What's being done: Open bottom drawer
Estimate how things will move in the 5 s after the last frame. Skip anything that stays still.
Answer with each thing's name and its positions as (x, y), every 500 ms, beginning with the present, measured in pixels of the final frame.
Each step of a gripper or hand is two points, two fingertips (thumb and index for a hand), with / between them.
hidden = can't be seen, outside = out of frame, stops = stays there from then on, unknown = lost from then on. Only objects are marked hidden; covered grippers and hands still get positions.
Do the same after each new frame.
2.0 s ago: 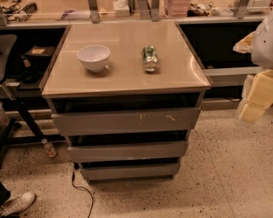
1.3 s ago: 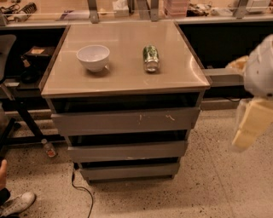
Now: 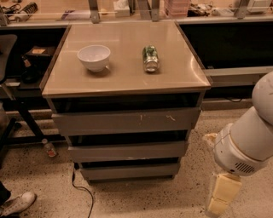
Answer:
robot gripper with yellow fingers: (203, 137)/(211, 215) (194, 158)/(202, 216) (185, 173)/(191, 216) (179, 177)/(182, 216) (174, 178)/(174, 216) (171, 179)/(168, 216) (168, 178)/(165, 216) (163, 172)/(158, 216) (160, 171)/(154, 216) (157, 169)/(149, 209) (156, 168)/(146, 207)

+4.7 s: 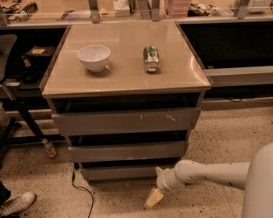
robot gripper with yellow fingers: (156, 168)/(147, 207) (155, 168)/(146, 207) (156, 168)/(145, 204) (156, 167)/(146, 203) (156, 166)/(146, 200) (155, 163)/(146, 196) (154, 161)/(145, 193) (153, 159)/(144, 191) (151, 161)/(143, 194) (151, 162)/(142, 196) (155, 164)/(145, 197)
human hand: outside outside outside outside outside (1, 151)/(0, 153) (2, 150)/(0, 152) (4, 152)/(0, 154) (3, 161)/(0, 162) outside outside

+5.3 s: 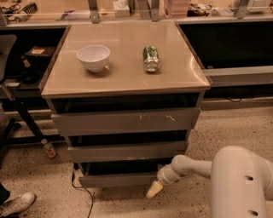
gray drawer: (130, 174) (130, 175) (130, 175) (130, 175) (130, 175) (130, 176) (131, 176) (131, 178) (131, 180) stops
robot gripper with yellow fingers: (159, 165)/(148, 197) (161, 171)/(150, 204) (157, 171)/(147, 204) (152, 167)/(142, 200) (150, 167)/(141, 199) (150, 169)/(141, 201) (150, 171)/(142, 202) (157, 175)/(149, 208) (163, 181)/(155, 213) (160, 178)/(151, 211) (160, 180)/(151, 212)

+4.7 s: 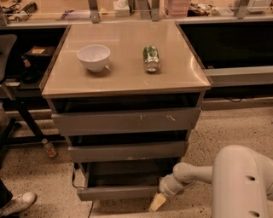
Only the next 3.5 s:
gray drawer: (131, 180) (131, 180) (131, 182) (131, 185) (131, 190) (131, 193) (131, 196) (131, 198)
robot gripper with yellow fingers: (160, 178)/(151, 211) (160, 180)/(152, 213) (163, 183)/(154, 216) (168, 189)/(158, 216) (171, 200)/(163, 216) (174, 205)/(165, 216) (177, 209)/(168, 216) (179, 212)/(170, 216)

